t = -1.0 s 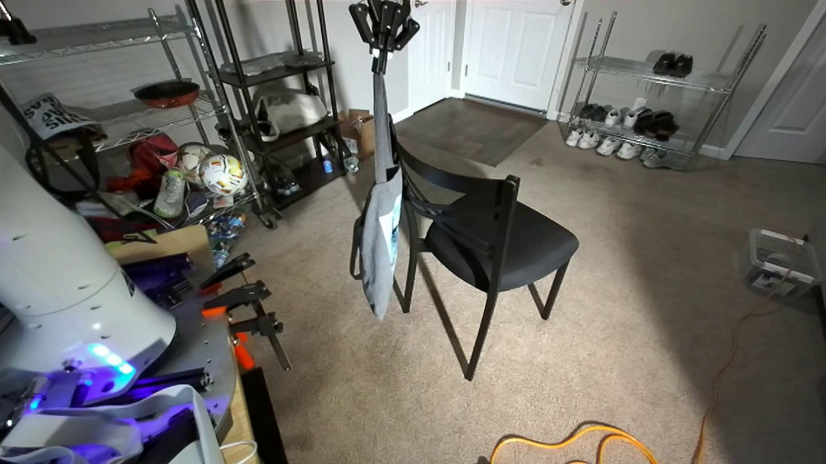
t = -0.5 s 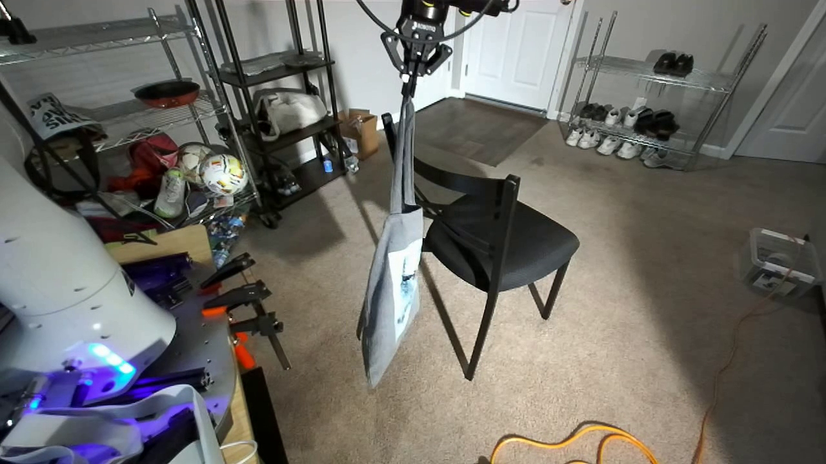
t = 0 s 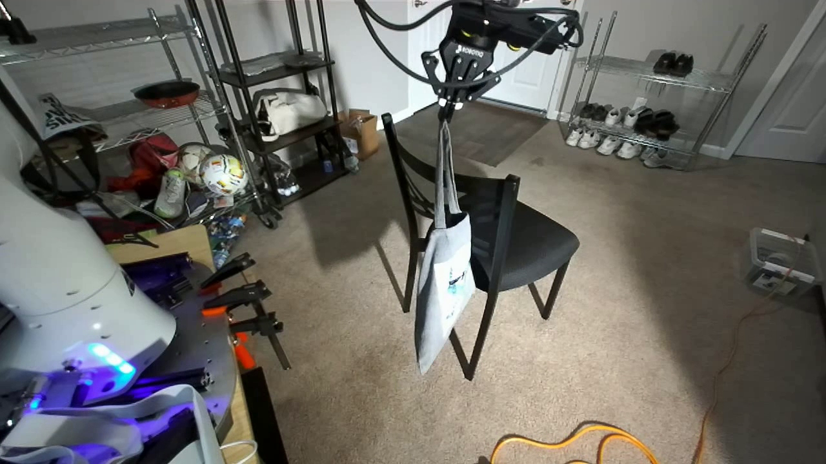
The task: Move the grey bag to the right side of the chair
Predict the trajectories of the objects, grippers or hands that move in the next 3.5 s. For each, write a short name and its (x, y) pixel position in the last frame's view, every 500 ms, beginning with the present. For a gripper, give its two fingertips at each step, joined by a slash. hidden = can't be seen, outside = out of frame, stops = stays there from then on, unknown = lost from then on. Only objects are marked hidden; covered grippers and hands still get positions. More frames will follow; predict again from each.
grey tote bag: (444, 273) (433, 307) (481, 311) (476, 290) (484, 280) (503, 272) (496, 280) (487, 290)
gripper: (445, 121)/(442, 120) (474, 141)/(472, 141) (497, 148)/(495, 147) (518, 128)/(515, 127) (536, 109)/(534, 108) (519, 99)/(517, 98) (484, 94)/(482, 94) (462, 95)/(461, 95)

